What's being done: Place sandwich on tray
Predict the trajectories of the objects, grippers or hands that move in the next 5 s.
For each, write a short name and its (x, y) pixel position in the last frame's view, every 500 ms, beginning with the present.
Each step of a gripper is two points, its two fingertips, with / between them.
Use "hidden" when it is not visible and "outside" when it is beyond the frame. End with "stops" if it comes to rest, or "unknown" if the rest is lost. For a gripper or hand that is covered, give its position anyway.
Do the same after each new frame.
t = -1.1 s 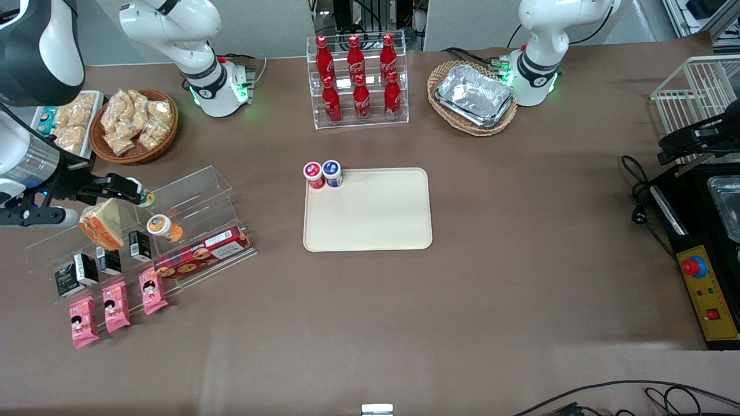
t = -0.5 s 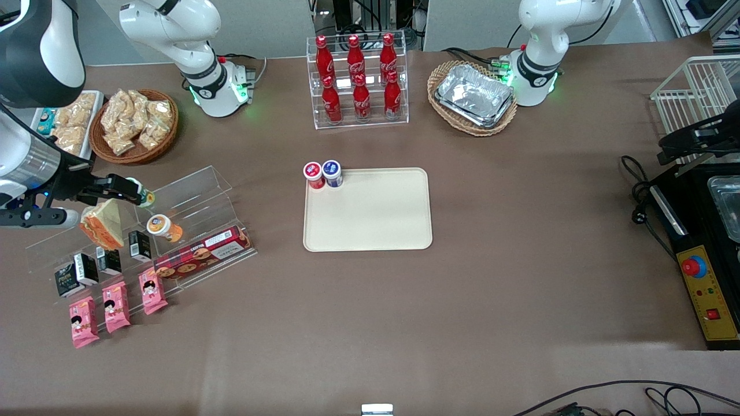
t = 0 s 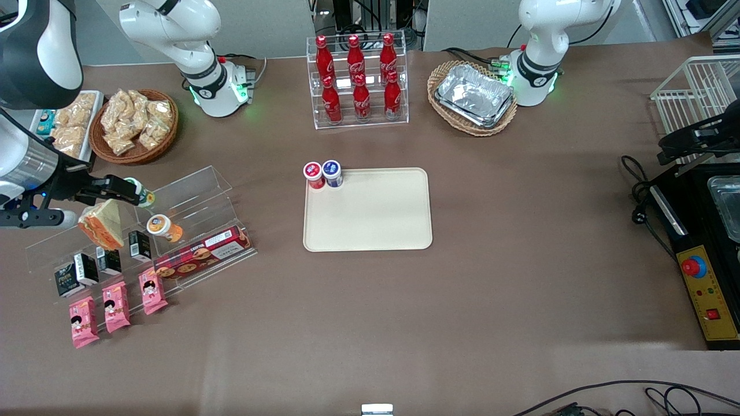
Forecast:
gripper: (97, 202)/(137, 201) (83, 199)/(122, 201) (58, 192)/(99, 195) (47, 196)/(88, 195) (64, 202)/(104, 196) (71, 211)/(111, 205) (64, 217)/(103, 209) (72, 221)/(110, 212) (77, 224)/(113, 215) (92, 225)/(112, 219) (84, 226)/(100, 221)

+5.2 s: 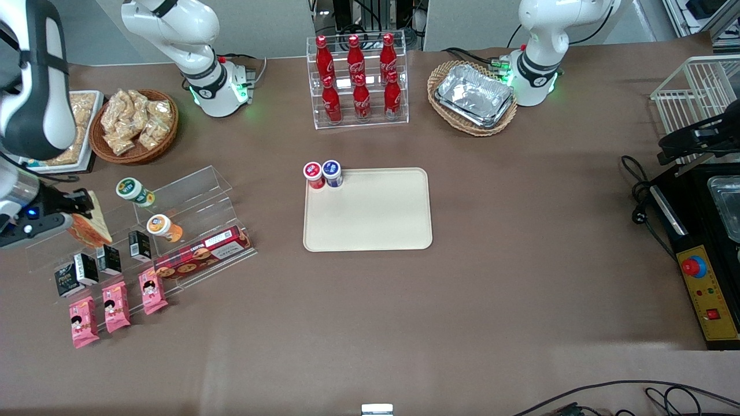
triangular sandwich: (89, 220) (148, 215) (244, 204) (307, 205) (362, 208) (364, 215) (366, 222) stops
gripper: (75, 222)/(91, 217) (119, 210)/(131, 202) (228, 198)/(236, 188) (315, 191)/(320, 180) (346, 208)/(350, 198) (357, 225)/(359, 216) (367, 223)/(368, 213) (367, 233)/(371, 215) (359, 240)/(369, 210) (277, 236)/(299, 204) (150, 229)/(183, 202)

